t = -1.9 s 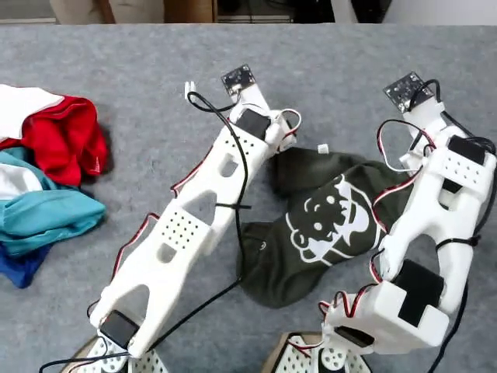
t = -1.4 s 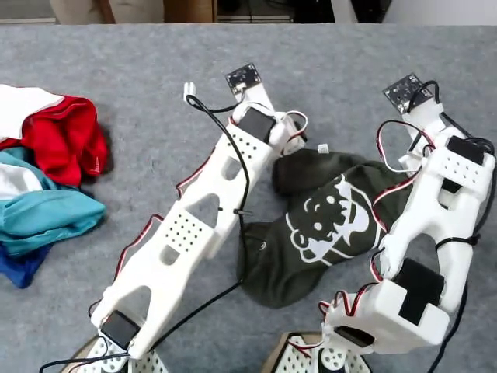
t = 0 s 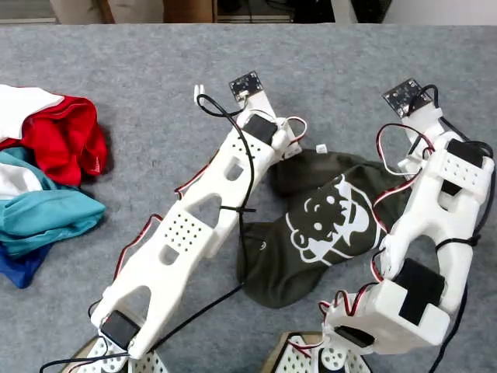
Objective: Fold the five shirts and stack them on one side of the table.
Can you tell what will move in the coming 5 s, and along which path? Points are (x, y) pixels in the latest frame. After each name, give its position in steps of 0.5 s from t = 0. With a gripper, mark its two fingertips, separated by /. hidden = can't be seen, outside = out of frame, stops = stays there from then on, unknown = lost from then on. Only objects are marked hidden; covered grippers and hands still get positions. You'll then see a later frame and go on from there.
dark olive green printed T-shirt: (328, 221) (330, 222) (330, 186) (326, 155) (318, 171) (311, 181) (302, 188) (269, 181) (242, 161) (236, 130) (241, 105)
left gripper: (277, 156)/(283, 154) (274, 159)/(280, 158) (237, 92)/(245, 90) (149, 48)/(159, 47) (61, 165)/(74, 162) (36, 169)/(48, 165) (13, 167)/(26, 163) (29, 147)/(41, 143) (62, 97)/(73, 95) (61, 55)/(72, 53) (40, 44)/(51, 42)
right gripper: (407, 177)/(413, 173) (412, 168)/(418, 165) (418, 101)/(427, 98) (483, 54)/(494, 50) (491, 27)/(495, 27) (489, 19)/(495, 19) (487, 19)/(495, 19) (425, 10)/(438, 9) outside outside outside

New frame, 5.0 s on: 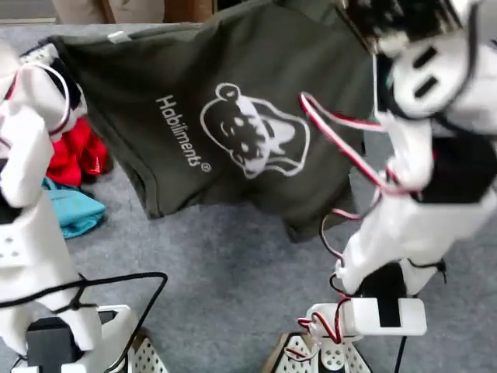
dark olive green printed T-shirt: (241, 105) (260, 128) (295, 198) (278, 203) (237, 148) (233, 140) (231, 124) (239, 103) (247, 82) (258, 104) (266, 120)
left gripper: (40, 44)/(51, 42) (3, 75)/(16, 72) (0, 190)/(11, 185) (30, 156)/(43, 152) (71, 79)/(82, 76) (95, 78)/(104, 75) (89, 62)/(98, 60) (74, 47)/(84, 44) (60, 31)/(71, 29) (47, 47)/(59, 45) (37, 90)/(50, 89)

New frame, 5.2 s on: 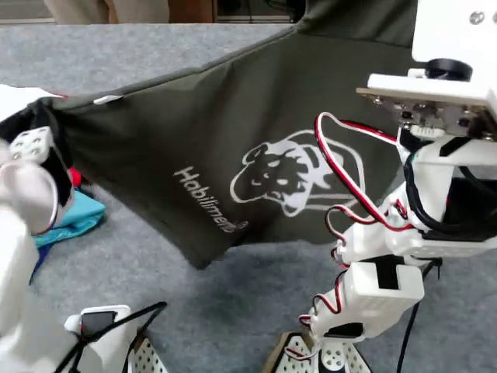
dark olive green printed T-shirt: (268, 124) (257, 117) (245, 114) (255, 133) (269, 156) (277, 162) (279, 162) (273, 148) (287, 134) (304, 140) (307, 156)
left gripper: (34, 106)/(47, 104) (69, 83)/(80, 81) (102, 60)/(112, 58) (136, 99)/(146, 99) (168, 171)/(178, 172) (185, 211)/(193, 214) (178, 204)/(186, 206) (143, 149)/(151, 149) (114, 90)/(124, 88) (101, 80)/(112, 78) (83, 93)/(95, 91)
right gripper: outside outside outside outside (359, 54)/(367, 51) (369, 78)/(377, 75) (377, 81)/(385, 78) (400, 58)/(409, 54) outside outside outside

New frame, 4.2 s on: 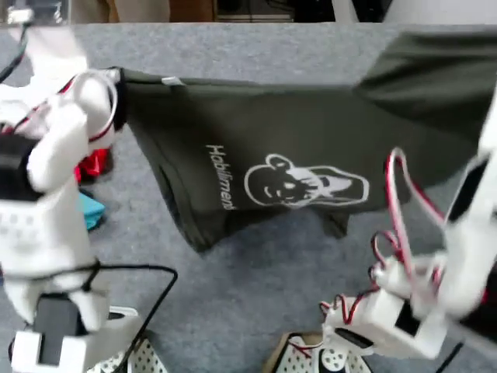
dark olive green printed T-shirt: (303, 132) (305, 148) (308, 163) (311, 179) (300, 161) (290, 143) (278, 127) (276, 143) (282, 169) (287, 181) (291, 189)
left gripper: (110, 73)/(121, 72) (93, 86)/(104, 84) (75, 99)/(87, 96) (57, 112)/(70, 109) (83, 90)/(94, 87) (109, 68)/(119, 66) (133, 45)/(142, 44) (164, 70)/(173, 69) (187, 126)/(196, 127) (188, 173)/(196, 174) (185, 210)/(193, 211)
right gripper: outside outside outside outside outside outside outside (368, 27)/(377, 23) (381, 71)/(389, 67) (384, 126)/(391, 122) (384, 175)/(392, 172)

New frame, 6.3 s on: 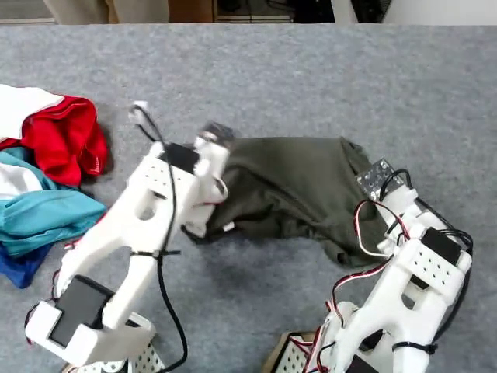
dark olive green printed T-shirt: (294, 197) (294, 197) (294, 197) (294, 197) (294, 195) (297, 188) (300, 183) stops
left gripper: (182, 228)/(197, 233) (162, 207)/(191, 219) (166, 182)/(193, 185) (173, 187)/(199, 191) (179, 191)/(203, 195) (179, 191)/(203, 195) (179, 189)/(203, 194) (185, 189)/(210, 196) (183, 204)/(207, 213) (174, 211)/(198, 222) (171, 210)/(195, 221)
right gripper: (388, 253)/(401, 249) (390, 235)/(412, 228) (362, 173)/(387, 165) (353, 160)/(373, 155) (351, 149)/(365, 145) (372, 138)/(381, 135) (382, 132)/(393, 128) (395, 127)/(412, 121) (392, 139)/(413, 135) (373, 172)/(395, 169) (367, 191)/(386, 190)

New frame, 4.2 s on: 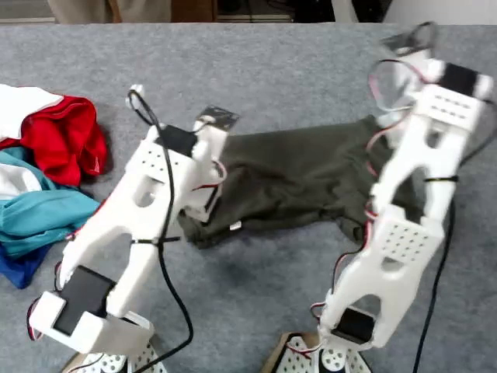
left gripper: (179, 213)/(202, 224) (171, 210)/(195, 221) (171, 210)/(195, 221) (170, 206)/(195, 215) (169, 202)/(194, 210) (169, 200)/(194, 207) (169, 200)/(194, 207) (169, 200)/(194, 207) (178, 209)/(203, 220) (194, 236)/(217, 249) (188, 238)/(210, 249)
right gripper: (385, 149)/(407, 146) (365, 186)/(387, 185) (368, 194)/(385, 193) (368, 179)/(383, 177) (368, 164)/(381, 162) (359, 146)/(370, 143) (361, 133)/(371, 130) (362, 126)/(375, 122) (382, 117)/(404, 111) (407, 135)/(429, 131) (404, 143)/(426, 138)

